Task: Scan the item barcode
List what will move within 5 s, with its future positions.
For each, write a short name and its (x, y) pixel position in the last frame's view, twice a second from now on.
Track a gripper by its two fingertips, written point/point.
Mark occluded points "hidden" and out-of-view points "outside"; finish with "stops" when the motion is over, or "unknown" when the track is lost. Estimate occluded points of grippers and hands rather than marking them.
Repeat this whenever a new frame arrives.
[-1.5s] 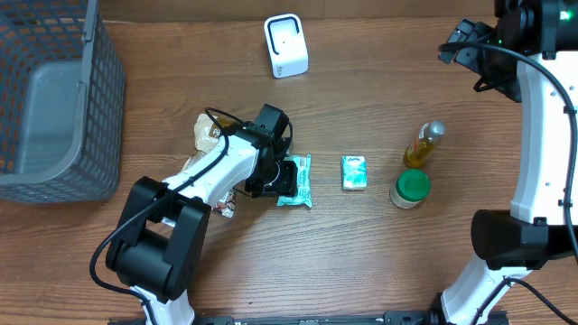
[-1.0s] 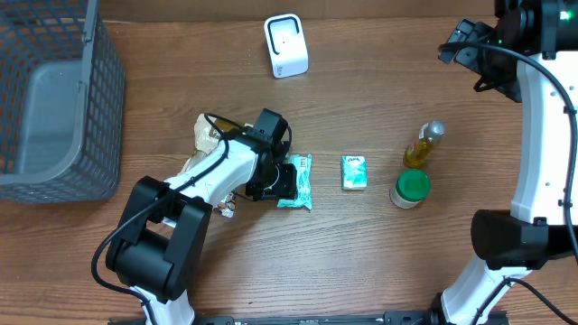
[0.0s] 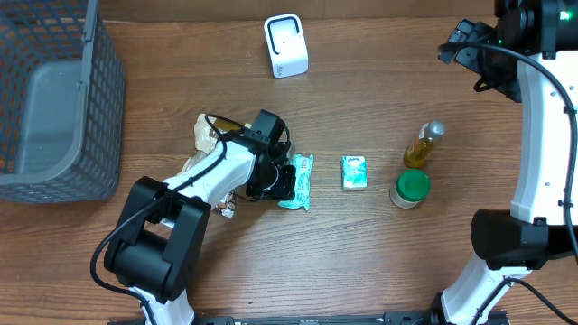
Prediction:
teal wipes packet: (296, 181) (288, 180) (280, 178) (277, 178) (277, 179) (276, 179) (274, 174) (272, 167) (270, 99) (268, 31) (266, 24)
robot's left gripper: (286, 196)/(289, 196) (277, 193)/(280, 194) (266, 192)/(268, 192) (264, 192)/(267, 192) (264, 193)/(266, 193) (265, 192)/(266, 193) (266, 190)/(267, 190) (263, 193)/(265, 193) (252, 122)/(254, 122) (237, 44)/(239, 44) (243, 11)/(244, 12)

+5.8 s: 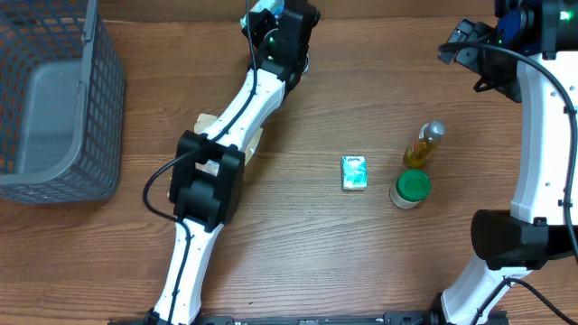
teal wipes packet: (263, 13) (265, 21) (267, 29) (264, 34) (264, 34) (285, 56) (293, 116) (320, 156) (345, 176) (357, 179) (355, 179)
small teal tissue pack: (354, 172) (354, 172) (354, 172) (354, 172) (354, 172) (354, 172) (354, 172) (356, 174) (369, 180) (381, 184) (381, 184)
robot's left gripper: (251, 19)/(252, 20) (252, 33)/(252, 34) (250, 37)/(251, 38) (249, 44)/(250, 45) (251, 41)/(251, 42) (259, 77)/(261, 78) (283, 132)/(285, 132) (314, 166)/(316, 167) (337, 187)/(339, 187) (340, 189)/(364, 193) (333, 188)/(356, 192)

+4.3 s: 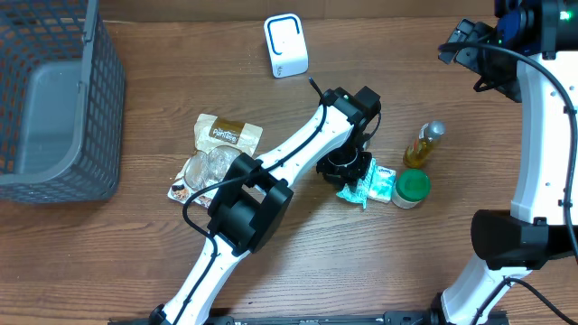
beige and brown snack bag: (217, 164) (217, 164) (217, 164) (217, 164) (217, 164) (217, 164) (217, 164) (221, 164) (230, 162) (239, 160) (238, 160)
robot's left gripper: (345, 188)/(356, 190) (338, 191)/(362, 195) (317, 168)/(341, 170) (256, 155)/(282, 159) (220, 153)/(246, 155) (198, 151)/(221, 150) (171, 151)/(194, 148) (161, 176)/(185, 173) (197, 184)/(221, 180) (203, 179)/(227, 175) (218, 163)/(246, 156)

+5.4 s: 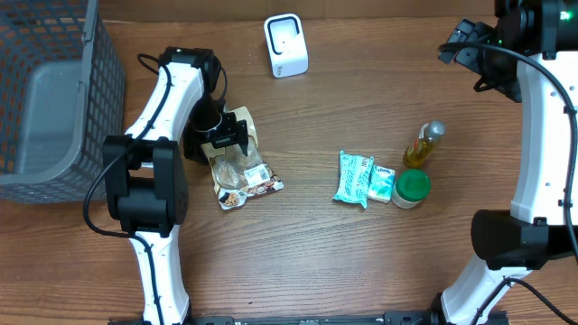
beige and brown snack bag: (238, 160) (238, 160) (237, 159) (237, 158) (237, 153) (238, 145) (239, 136) (243, 134) (248, 135) (256, 135) (258, 110)
robot's left gripper: (208, 164)/(245, 154) (211, 159)/(245, 151) (215, 162)/(248, 153) (223, 163)/(249, 156) (228, 164)/(248, 158) (237, 165)/(246, 162) (232, 140)/(240, 138) (235, 137)/(236, 137) (240, 138)/(241, 138) (248, 139)/(248, 139) (257, 140)/(257, 140)

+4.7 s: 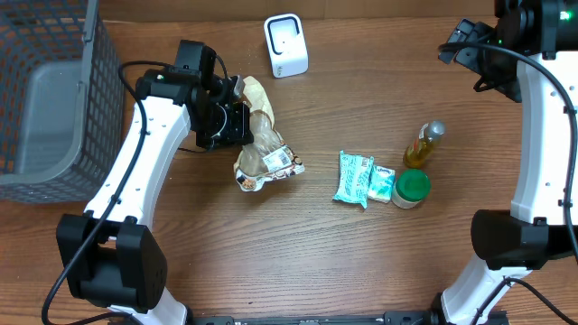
beige and brown snack bag: (259, 135) (257, 93) (255, 50) (253, 7) (273, 6) (284, 5) (285, 2) (277, 28) (291, 126) (297, 171) (299, 181)
robot's left gripper: (251, 140)/(252, 140) (256, 137)/(256, 137) (253, 58)/(254, 58) (261, 10)/(261, 10) outside (286, 6)/(286, 6) (287, 7)/(288, 8) (278, 49)/(278, 49) (288, 132)/(289, 132) (292, 161)/(292, 161) (279, 177)/(309, 178)

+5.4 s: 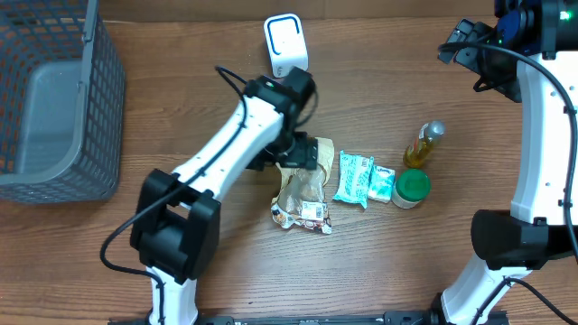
robot's left gripper: (264, 169)/(307, 168) (203, 150)/(244, 135) (194, 146)/(234, 129) stops
robot's right gripper: (452, 58)/(500, 85) (451, 58)/(500, 85) (451, 58)/(500, 85) (452, 58)/(500, 85) (452, 50)/(503, 78) (447, 42)/(503, 71) (493, 47)/(555, 82) (494, 113)/(557, 146) (494, 153)/(550, 183) (469, 150)/(516, 174) (449, 141)/(490, 155)

